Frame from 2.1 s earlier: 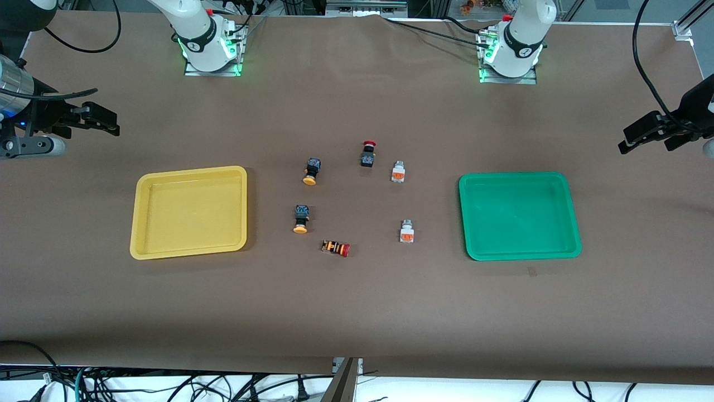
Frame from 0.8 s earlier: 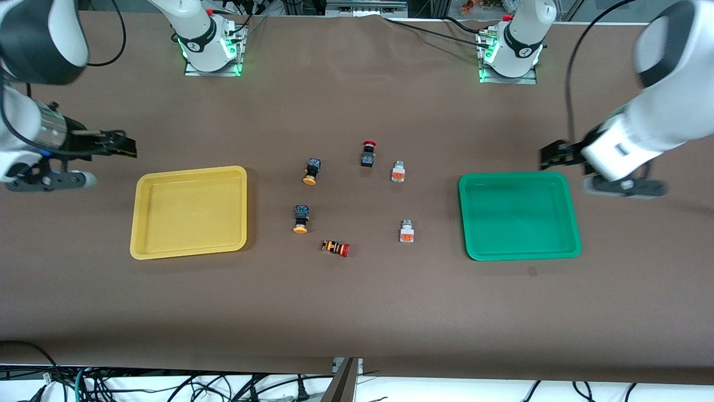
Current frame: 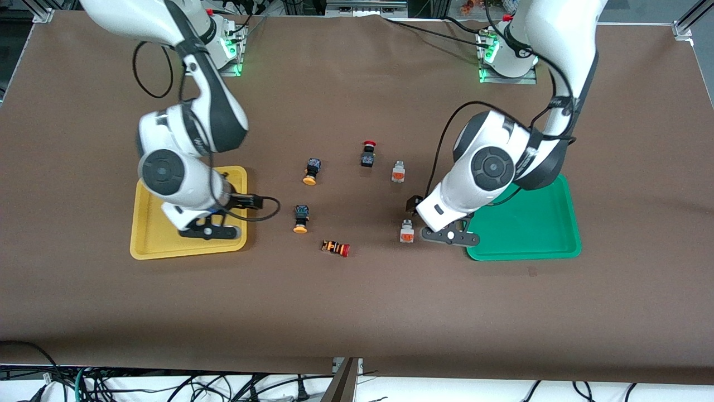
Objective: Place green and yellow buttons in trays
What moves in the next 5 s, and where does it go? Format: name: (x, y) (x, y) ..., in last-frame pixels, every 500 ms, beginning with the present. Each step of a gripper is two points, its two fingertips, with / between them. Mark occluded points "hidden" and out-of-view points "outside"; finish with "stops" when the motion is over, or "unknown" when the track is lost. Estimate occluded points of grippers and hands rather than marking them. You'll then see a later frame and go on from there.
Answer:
yellow-capped black button: (301, 219) (301, 219) (301, 220) (300, 222) (262, 226) (205, 221) (184, 215) (175, 213) (173, 212) hidden (173, 212)
white and orange button: (407, 231) hidden hidden hidden hidden (498, 227) hidden hidden (495, 230) stops
robot's left gripper: (414, 213)/(447, 219) (393, 230)/(422, 233) (391, 231)/(419, 234) (396, 233)/(409, 234) (417, 228)/(431, 229) (480, 222)/(495, 224) (491, 233)/(504, 234) (482, 231)/(509, 235) (488, 223)/(521, 228) (461, 206)/(493, 210) (431, 189)/(462, 193)
robot's right gripper: (221, 205)/(255, 207) (276, 216)/(305, 219) (288, 217)/(315, 221) (296, 220)/(309, 222) (260, 223)/(274, 224) (199, 223)/(213, 223) (180, 217)/(194, 218) (166, 212)/(179, 213) (161, 212)/(188, 214) (201, 206)/(231, 209) (260, 191)/(289, 196)

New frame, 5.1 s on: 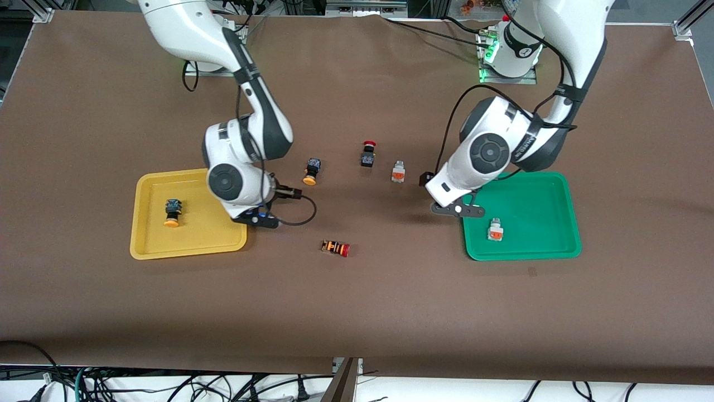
yellow-capped black button: (312, 171) (312, 171) (312, 171) (312, 171) (296, 179) (248, 196) (219, 202) stops
white and orange button: (398, 172) (398, 172) hidden hidden hidden hidden hidden (507, 203) (523, 211) (526, 220) (523, 222)
robot's left gripper: (428, 187)/(459, 190) (403, 175)/(432, 179) (390, 172)/(418, 176) (387, 172)/(408, 174) (395, 175)/(407, 176) (413, 175)/(426, 175) (453, 187)/(467, 188) (499, 202)/(513, 204) (531, 209)/(545, 212) (518, 220)/(530, 223) (512, 222)/(532, 226)
robot's right gripper: (265, 190)/(293, 194) (291, 175)/(319, 181) (295, 171)/(322, 176) (304, 171)/(319, 174) (295, 177)/(308, 179) (236, 199)/(250, 200) (211, 205)/(224, 204) (204, 210)/(227, 209) (197, 217)/(225, 215) (183, 218)/(211, 216) (159, 218)/(190, 214)

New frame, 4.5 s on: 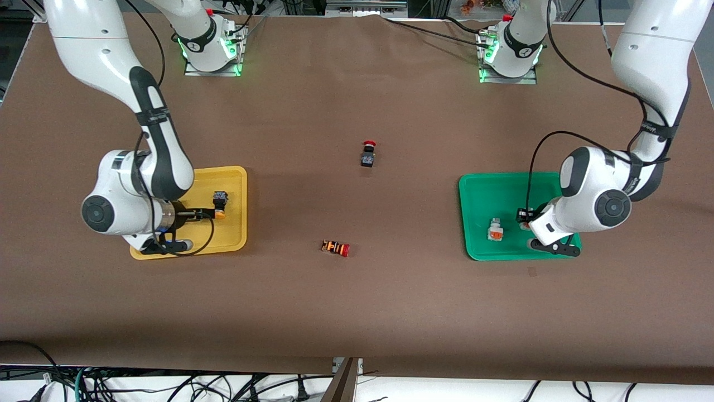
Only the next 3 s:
robot's left gripper: (519, 220)/(532, 222) (512, 222)/(531, 226) (530, 224)/(562, 229) (594, 195)/(636, 196) (632, 176)/(682, 175) (599, 173)/(643, 173) (611, 141)/(659, 143)
robot's right gripper: (184, 218)/(212, 216) (161, 219)/(191, 215) (127, 199)/(163, 192) (73, 170)/(115, 165) (63, 132)/(108, 125) (65, 124)/(109, 121) (63, 130)/(108, 126)

